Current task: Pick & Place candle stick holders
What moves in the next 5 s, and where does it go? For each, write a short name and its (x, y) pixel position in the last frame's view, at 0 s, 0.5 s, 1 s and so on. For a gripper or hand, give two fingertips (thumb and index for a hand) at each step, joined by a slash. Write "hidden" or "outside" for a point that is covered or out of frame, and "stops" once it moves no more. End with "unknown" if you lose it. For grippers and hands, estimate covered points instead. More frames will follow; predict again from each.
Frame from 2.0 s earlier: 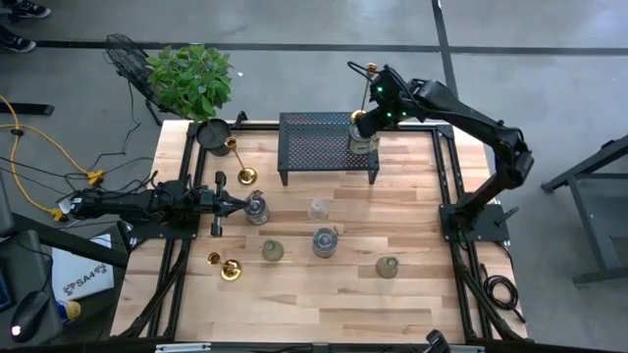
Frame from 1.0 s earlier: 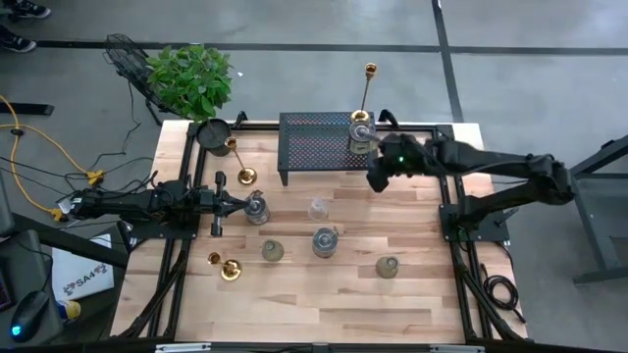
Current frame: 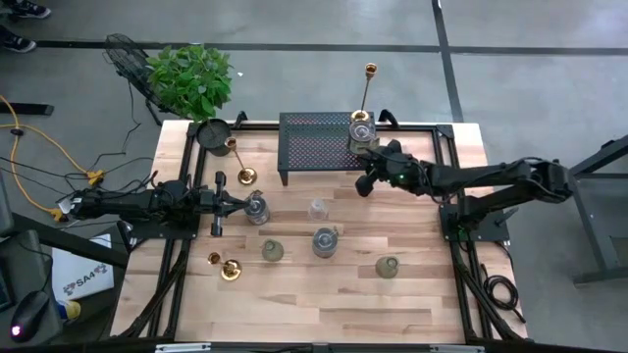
robot's right gripper: (356, 158)/(356, 158) (356, 152)/(356, 152) (359, 146)/(359, 146) (354, 150)/(354, 150) (361, 157)/(362, 157) (369, 174)/(369, 174) (375, 186)/(375, 186) (375, 188)/(375, 188) (363, 198)/(363, 198) (351, 209)/(351, 209) (341, 232)/(346, 225)

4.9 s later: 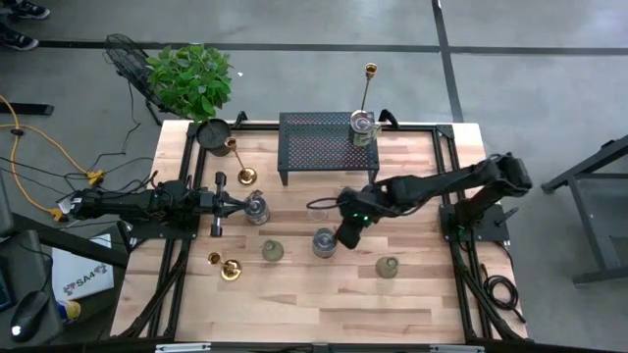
dark glass jar with metal lid: (325, 242) (325, 242) (325, 242) (325, 242) (327, 242) (330, 243) (333, 243) (336, 244) (341, 244) (342, 235) (337, 206)
robot's right gripper: (343, 227)/(346, 222) (336, 242)/(345, 232) (334, 240)/(344, 231) (337, 238)/(346, 229) (341, 236)/(345, 231) (344, 234)/(346, 231) (346, 232)/(347, 231) (346, 232)/(346, 231) (349, 231)/(349, 231) (346, 227)/(346, 227) (337, 203)/(337, 203)

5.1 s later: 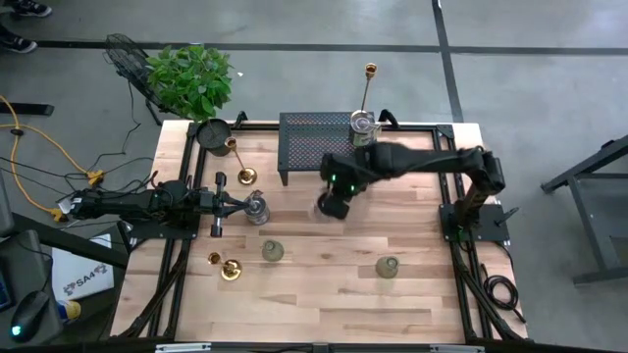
dark glass jar with metal lid: (336, 199) (335, 176) (333, 154) (332, 135) (329, 135) (331, 134) (332, 133) (333, 132) stops
robot's right gripper: (336, 192)/(336, 192) (337, 151)/(337, 151) (340, 134)/(340, 134) (343, 125)/(343, 125) (340, 124)/(340, 124) (342, 121)/(342, 121) (346, 119)/(346, 119) (347, 117)/(347, 117) (346, 118)/(350, 116) (353, 138)/(358, 134) (370, 175)/(372, 170)

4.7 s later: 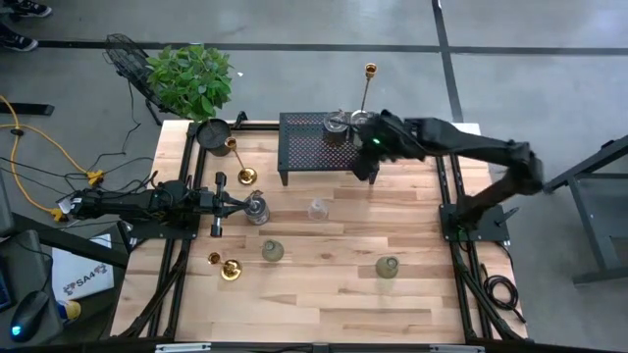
robot's left gripper: (249, 207)/(249, 207) (249, 207)/(249, 207) (249, 207)/(249, 207) (249, 207)/(249, 207) (249, 207)/(249, 207) (249, 207)/(249, 207) (249, 207)/(249, 207) (248, 206)/(248, 206) (248, 206)/(248, 206) (243, 209)/(242, 215) (241, 217)/(239, 223)
robot's right gripper: (359, 151)/(363, 147) (379, 188)/(381, 182) (383, 201)/(383, 194) (386, 212)/(385, 205) stops

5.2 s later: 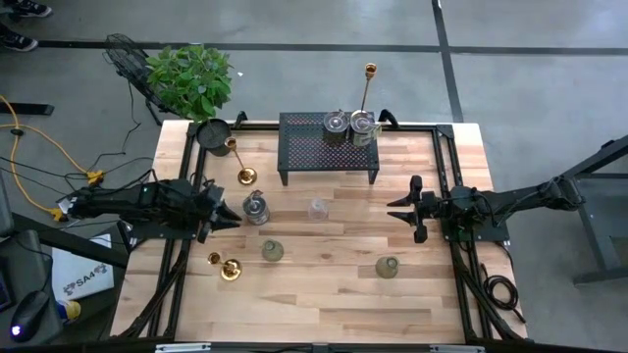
robot's left gripper: (241, 220)/(239, 225) (237, 221)/(235, 226) (219, 237)/(215, 242) (206, 240)/(202, 245) (208, 243)/(204, 248) (203, 242)/(200, 247) (205, 244)/(202, 251) (211, 257)/(210, 263) (218, 260)/(218, 267) (222, 252)/(223, 268) (224, 253)/(225, 268)

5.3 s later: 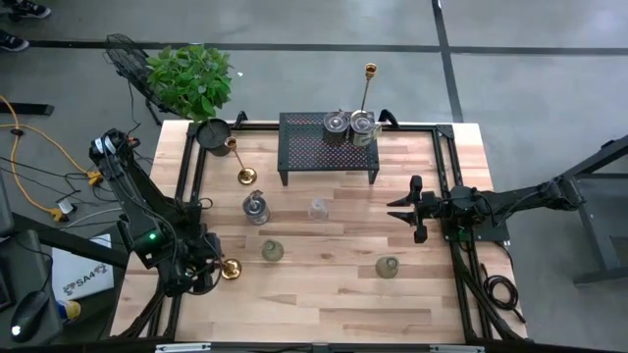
brass candlestick holder: (226, 267) (227, 267) (234, 265) (241, 261) (251, 250) (264, 230) (278, 201) (293, 158) (300, 122) (309, 98) (320, 92)
human hand: outside outside outside outside outside outside outside outside outside (264, 343)/(286, 338) (269, 330)/(296, 326)
robot's left gripper: (225, 258)/(225, 266) (225, 261)/(225, 262) (229, 261)/(230, 262) (235, 262)/(235, 263) (251, 236)/(251, 237) (262, 225)/(262, 226) (275, 197)/(275, 197) (289, 152)/(290, 152) (296, 113)/(296, 113) (306, 89)/(307, 89) (323, 85)/(323, 85)

